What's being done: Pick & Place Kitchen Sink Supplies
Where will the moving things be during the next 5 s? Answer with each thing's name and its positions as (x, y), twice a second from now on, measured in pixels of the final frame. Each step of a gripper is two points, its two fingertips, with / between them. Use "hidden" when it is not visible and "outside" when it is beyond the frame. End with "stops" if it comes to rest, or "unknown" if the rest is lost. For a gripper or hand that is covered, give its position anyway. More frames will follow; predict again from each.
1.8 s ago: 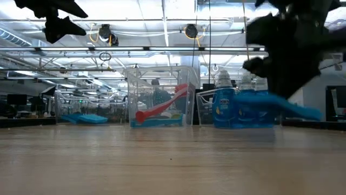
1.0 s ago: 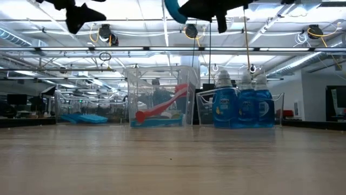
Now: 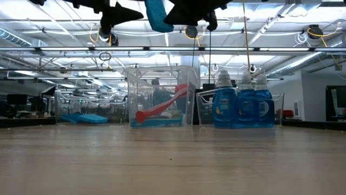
blue sponge: (157, 10) (156, 8) (155, 5) (157, 8) (157, 10) (148, 14) (125, 23) (108, 32) (104, 48) (106, 67) (109, 84)
robot's left gripper: (144, 14)/outside (144, 14)/outside (145, 14)/outside (157, 14)/outside (154, 14)/(157, 6) (151, 15)/(152, 14) (124, 23)/(124, 22) (106, 31)/(106, 30) (104, 45)/(105, 44) (110, 68)/(110, 67) (115, 85)/(115, 84)
robot's right gripper: (168, 21)/(168, 21) (167, 18)/(167, 18) (163, 14)/(163, 14) (166, 21)/(166, 21) (166, 21)/(166, 21) (160, 19)/(161, 20) (150, 9)/(156, 17) (181, 3)/(184, 11) outside outside outside

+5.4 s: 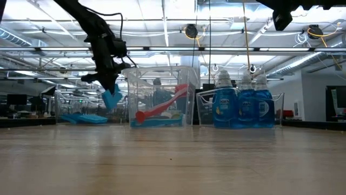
blue sponge: (112, 97) (111, 102) (109, 109) (107, 114) (102, 116) (97, 116) stops
robot's left gripper: (113, 95)/(113, 95) (112, 100)/(112, 100) (111, 107)/(111, 107) (105, 108)/(111, 107) (94, 105)/(104, 105) (98, 86)/(105, 85) (109, 50)/(112, 46) (106, 13)/(106, 7) (96, 12)/(96, 5) (94, 21)/(94, 14) (95, 9)/(93, 2)
robot's right gripper: outside outside outside outside outside outside outside outside outside (267, 9)/(261, 21) (279, 3)/(268, 16)

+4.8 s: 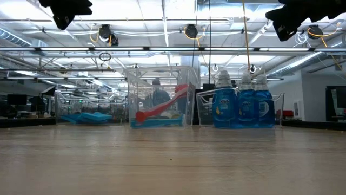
robot's left gripper: (93, 13)/(92, 6) (87, 10)/(84, 2) (79, 12)/(75, 5) (79, 18)/(75, 11) stops
robot's right gripper: (278, 1)/(267, 15) outside/(275, 12) (300, 9)/(286, 24) outside outside outside outside outside outside outside outside

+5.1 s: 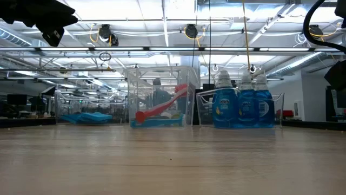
blue sponge: hidden hidden hidden hidden hidden hidden hidden hidden (343, 131) (336, 117) (325, 94)
robot's right gripper: outside outside outside outside outside outside outside outside outside outside (316, 95)/(316, 95)

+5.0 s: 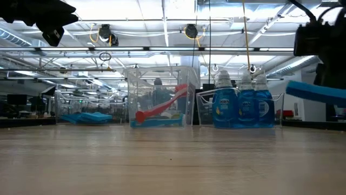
blue sponge: (326, 95) (315, 89) (300, 77) (283, 62) (266, 47) (253, 27) (240, 2) (161, 2) (144, 6) (132, 9) (129, 9)
robot's right gripper: (319, 97)/(319, 97) (301, 89)/(301, 89) (291, 77)/(291, 77) (263, 52)/(263, 52) (256, 51)/(256, 51) (250, 34)/(250, 34) outside outside (153, 7)/(153, 7) (139, 10)/(139, 10) (137, 10)/(137, 10)

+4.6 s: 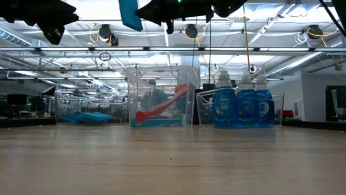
blue sponge: (130, 9) (129, 9) (128, 10) (129, 13) (129, 13) (129, 13) (128, 10) (127, 7) (127, 6) (124, 11) (119, 24)
robot's left gripper: (79, 18)/(75, 11) (92, 14)/(90, 7) outside (115, 0)/outside (115, 1)/outside (113, 3)/outside (114, 6)/outside (120, 10)/(127, 2) (127, 8)/(128, 6) (126, 11)/(127, 10) (117, 20)/(117, 19)

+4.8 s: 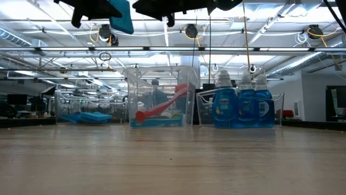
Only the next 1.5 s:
blue sponge: (120, 15) (118, 37) (116, 60) (114, 82)
robot's left gripper: (122, 14)/(122, 14) (116, 33)/(116, 32) (115, 58)/(116, 58) (117, 83)/(118, 82)
robot's right gripper: (136, 5)/(139, 8) (147, 6)/(151, 11) outside/(175, 2) outside

